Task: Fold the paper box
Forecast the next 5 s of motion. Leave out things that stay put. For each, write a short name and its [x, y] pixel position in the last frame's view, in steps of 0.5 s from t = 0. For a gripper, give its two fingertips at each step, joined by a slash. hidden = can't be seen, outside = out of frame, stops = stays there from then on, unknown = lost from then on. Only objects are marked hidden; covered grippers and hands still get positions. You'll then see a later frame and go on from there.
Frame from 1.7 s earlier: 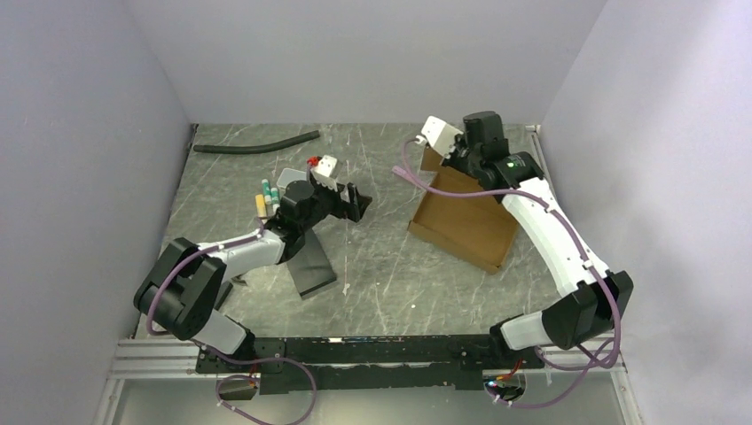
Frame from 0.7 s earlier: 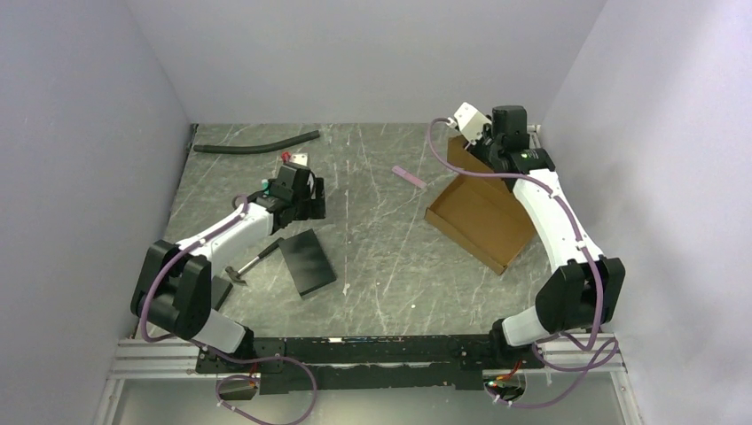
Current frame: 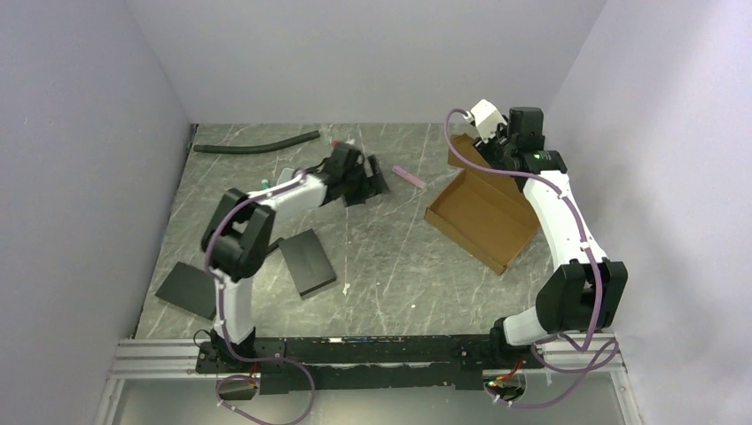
brown cardboard box: [484, 208] [485, 208] [485, 208] [485, 208] [487, 206] [499, 199] [507, 192] stops
pink highlighter: [409, 177] [409, 177] [409, 177] [409, 177] [409, 177] [409, 177] [409, 177] [409, 177] [408, 177] [401, 182] [408, 193]
robot's left gripper: [366, 201]/[389, 192] [379, 193]/[401, 180] [393, 186]/[410, 177] [416, 166]/[418, 166] [407, 172]/[411, 170] [356, 139]/[375, 138] [281, 189]/[314, 198] [258, 217]/[293, 228] stops
robot's right gripper: [494, 157]/[507, 145] [495, 163]/[510, 153] [493, 165]/[507, 155] [493, 165]/[507, 155] [504, 159]/[531, 143] [520, 138]/[555, 118] [421, 172]/[437, 153] [409, 178]/[422, 167] [410, 188]/[417, 181] [406, 192]/[408, 190] [401, 204]/[403, 200]

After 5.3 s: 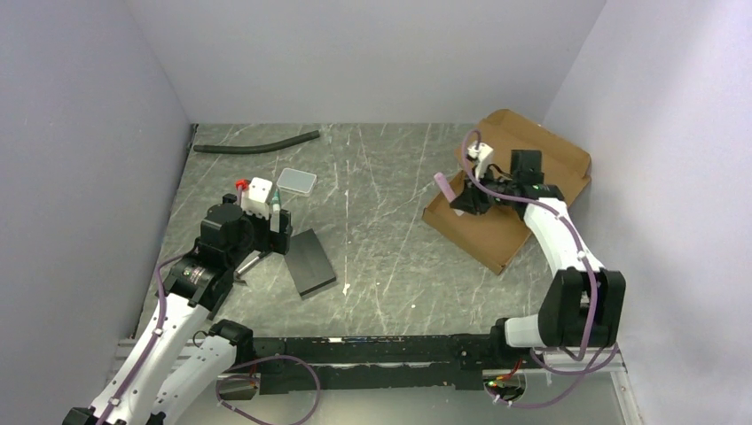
pink highlighter: [449, 194] [471, 187] [475, 198] [471, 213] stops
robot's left gripper: [256, 217]/[291, 227] [256, 217]/[291, 227] [257, 217]/[292, 228] [257, 217]/[292, 228] [258, 218]/[293, 228] [248, 219]/[282, 223] [235, 207]/[266, 195] [236, 210]/[265, 197] [239, 227]/[268, 214] [251, 225]/[270, 215] [257, 221]/[265, 219]
robot's right gripper: [451, 203]/[454, 200] [473, 195]/[477, 193] [477, 207]/[482, 205] [473, 210]/[488, 202] [472, 211]/[487, 202] [469, 208]/[485, 198] [465, 208]/[481, 197] [463, 210]/[479, 198] stops

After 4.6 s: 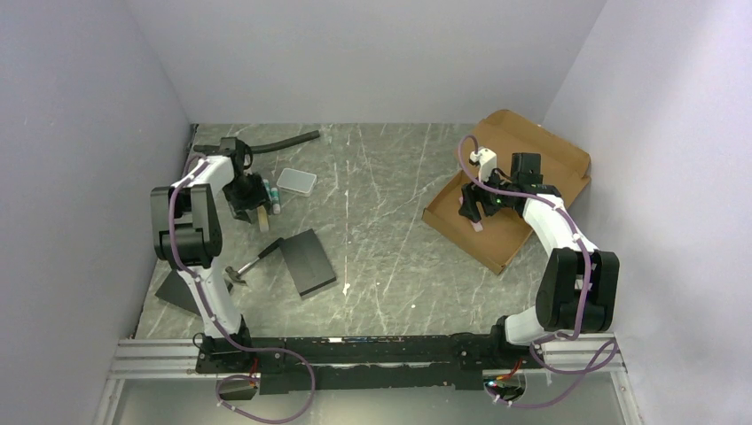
yellow highlighter: [262, 212] [253, 214] [268, 180] [352, 204] [374, 212] [393, 220] [406, 224] [417, 213] [445, 205] [463, 203] [457, 209]
robot's left gripper: [252, 221]/[269, 214] [256, 221]/[260, 221] [268, 196]/[272, 195] [353, 213]/[356, 214] [394, 235]/[397, 237] [404, 237]/[407, 239] [400, 234]/[412, 239] [374, 220]/[402, 234] [316, 221]/[348, 226] [291, 225]/[324, 224] [279, 226]/[311, 221]
robot's right gripper: [460, 211]/[476, 199] [459, 213]/[476, 200] [453, 211]/[468, 198] [420, 211]/[429, 206] [403, 214]/[409, 211] [400, 221]/[404, 219] [400, 220]/[402, 220] [413, 206]/[415, 204] [449, 191]/[453, 189] [462, 196]/[466, 194] [460, 199]/[472, 194]

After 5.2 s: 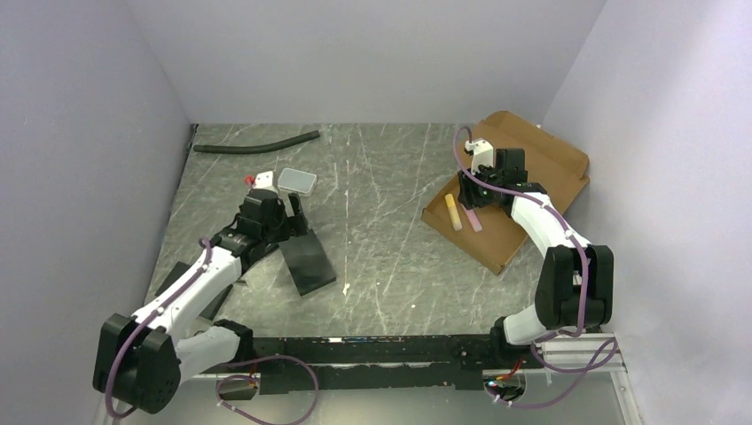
green and white glue stick: hidden hidden [267, 191] [266, 193] [262, 196] [266, 200] [305, 204] [349, 208] [390, 211] [405, 209] [411, 208]
robot's left gripper: [274, 228]/[305, 221] [268, 211]/[292, 204] [268, 203]/[286, 199] [257, 189]/[271, 184] [259, 195]/[267, 193] [262, 202]/[262, 202] [296, 197]/[296, 197] [353, 209]/[353, 209] [395, 207]/[396, 207] [408, 209]/[408, 209] [407, 207]/[414, 209]
robot's right gripper: [459, 199]/[472, 194] [459, 200]/[471, 194] [459, 200]/[471, 195] [458, 200]/[470, 195] [458, 201]/[470, 195] [451, 202]/[463, 196] [431, 211]/[440, 199] [417, 236]/[421, 212] [404, 229]/[407, 216] [403, 222]/[406, 216] [405, 220]/[405, 219]

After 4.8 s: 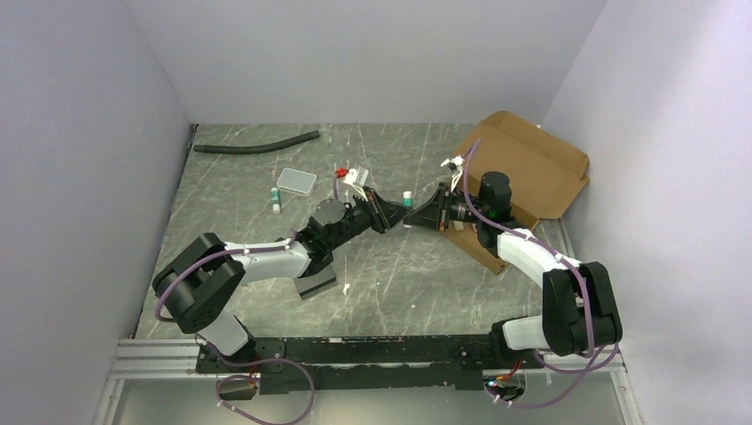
green and white glue stick: [408, 209] [417, 205] [436, 200] [459, 197] [452, 201] [448, 204] [451, 214] [454, 220] [454, 220] [449, 215] [447, 211]
green and white glue stick: [275, 200] [275, 200] [275, 200] [275, 200] [275, 200] [275, 200] hidden hidden [275, 206] [295, 212] [353, 229]
robot's left gripper: [410, 208]/[412, 209] [392, 204]/[413, 210] [335, 214]/[365, 218] [300, 232]/[333, 230] [294, 234]/[328, 232] [290, 234]/[324, 229] [268, 231]/[292, 219] [270, 201]/[288, 195] [276, 202]/[277, 202] [296, 214]/[297, 214] [365, 232]/[366, 232]
robot's right gripper: [404, 219]/[405, 218] [408, 218]/[409, 216] [436, 208]/[438, 205] [460, 206]/[463, 204] [465, 208]/[471, 204] [464, 211]/[474, 204] [464, 211]/[474, 204] [463, 211]/[473, 204] [462, 211]/[472, 204] [450, 213]/[459, 204] [433, 227]/[439, 215]

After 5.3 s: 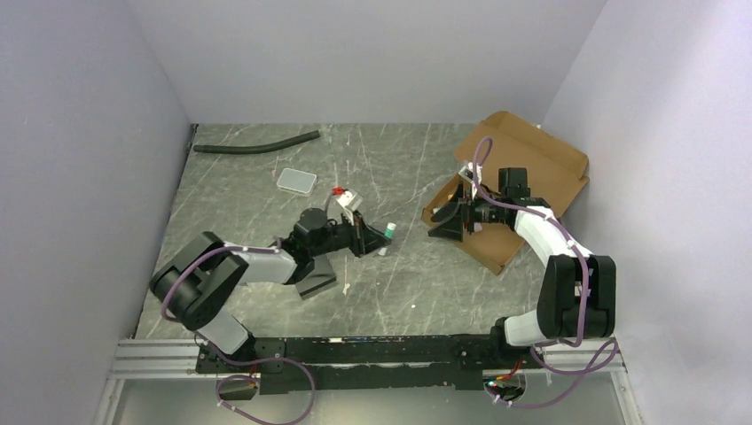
green and white glue stick: [387, 238] [412, 241] [415, 245] [414, 243] [425, 234] [450, 221] [473, 219] [471, 223] hidden hidden hidden
robot's left gripper: [389, 239]/[389, 240] [414, 242]/[415, 243] [416, 246]/[417, 247] [416, 245]/[417, 245] [407, 236]/[419, 247] [365, 233]/[388, 249] [336, 246]/[361, 260] [328, 252]/[355, 263] stops
robot's right gripper: [428, 232]/[430, 218] [417, 236]/[418, 224] [414, 232]/[415, 229] [412, 233]/[413, 230] [413, 229]/[414, 226] [455, 204]/[459, 201] [468, 212]/[484, 203] [457, 234]/[472, 211] [454, 250]/[467, 224] stops

